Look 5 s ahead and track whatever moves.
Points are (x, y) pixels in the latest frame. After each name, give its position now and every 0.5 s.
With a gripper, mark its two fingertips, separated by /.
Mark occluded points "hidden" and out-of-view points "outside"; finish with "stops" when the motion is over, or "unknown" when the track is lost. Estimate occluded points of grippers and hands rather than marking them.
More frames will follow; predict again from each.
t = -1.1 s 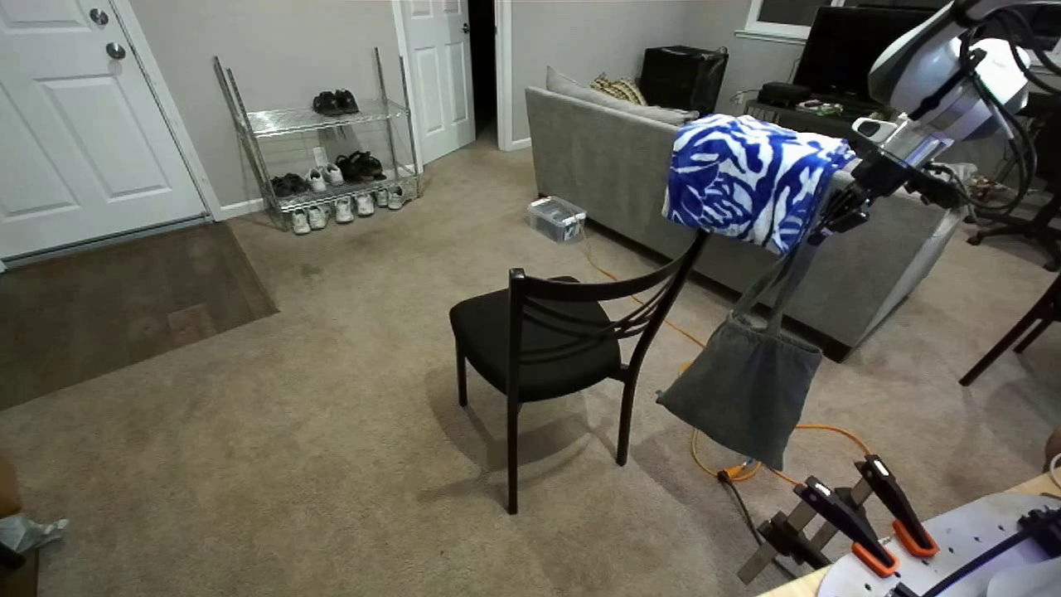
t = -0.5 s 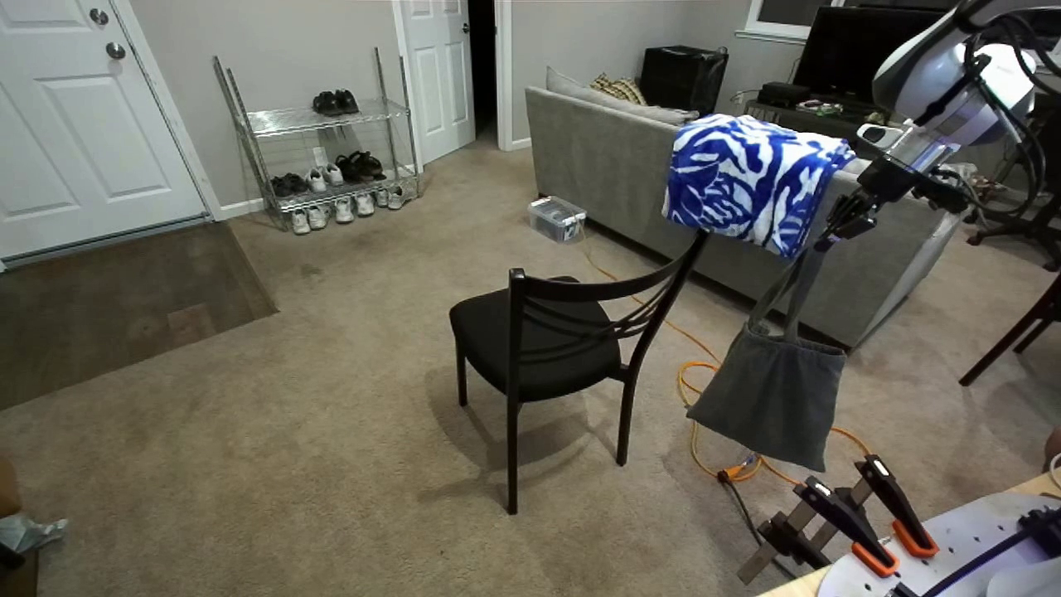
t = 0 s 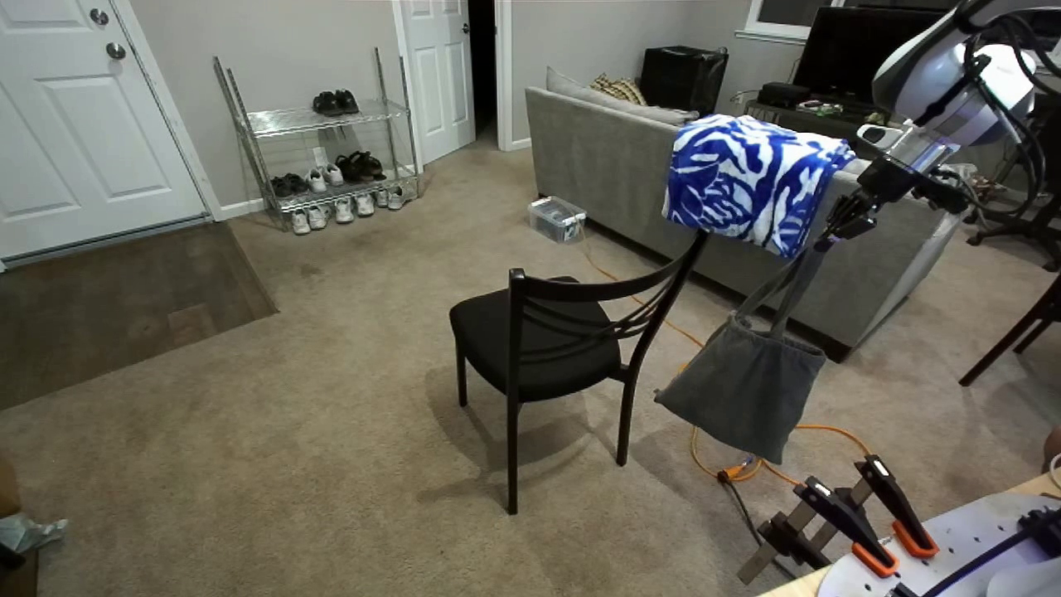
gray tote bag: (749, 371) (754, 374) (757, 376) (751, 367) (743, 344) (722, 325) (709, 316) (686, 312) (688, 316) (692, 320) (694, 325)
gripper: (818, 249)/(819, 250) (818, 249)/(819, 250) (817, 249)/(818, 250) (805, 239)/(806, 241) (787, 219)/(789, 221) (767, 202)/(769, 204) (744, 186)/(746, 188) (710, 183)/(712, 185) (703, 186)/(705, 188) (721, 186)/(723, 188) (720, 187)/(722, 189)

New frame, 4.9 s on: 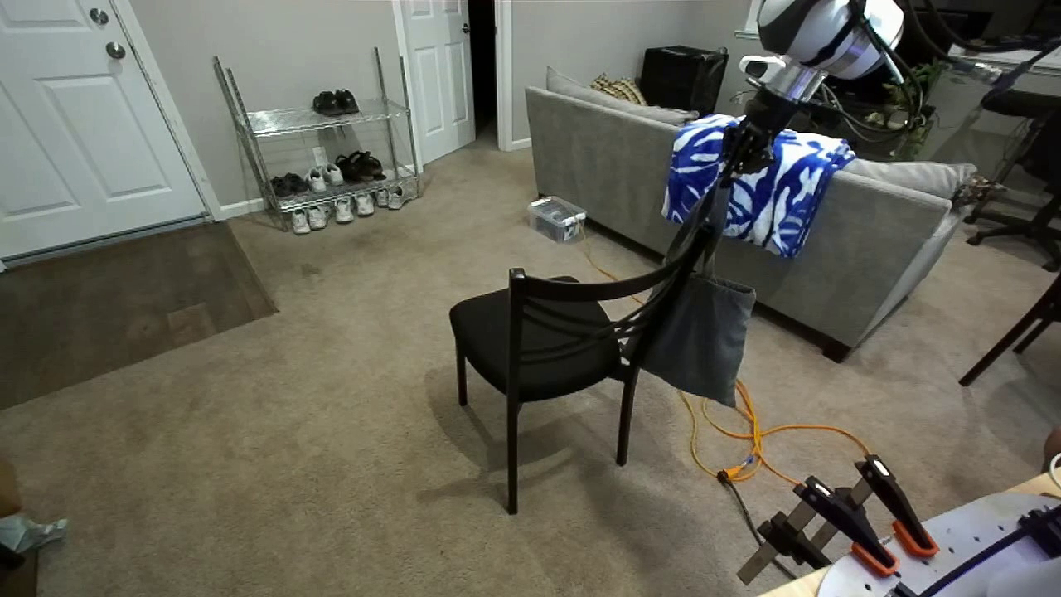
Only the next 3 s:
gray tote bag: (695, 323) (687, 333) (681, 341) (681, 344) (681, 345) (681, 345) (670, 370)
gripper: (721, 185)/(723, 187) (707, 204)/(709, 206) (700, 214)/(703, 216) (708, 217)/(710, 219) stops

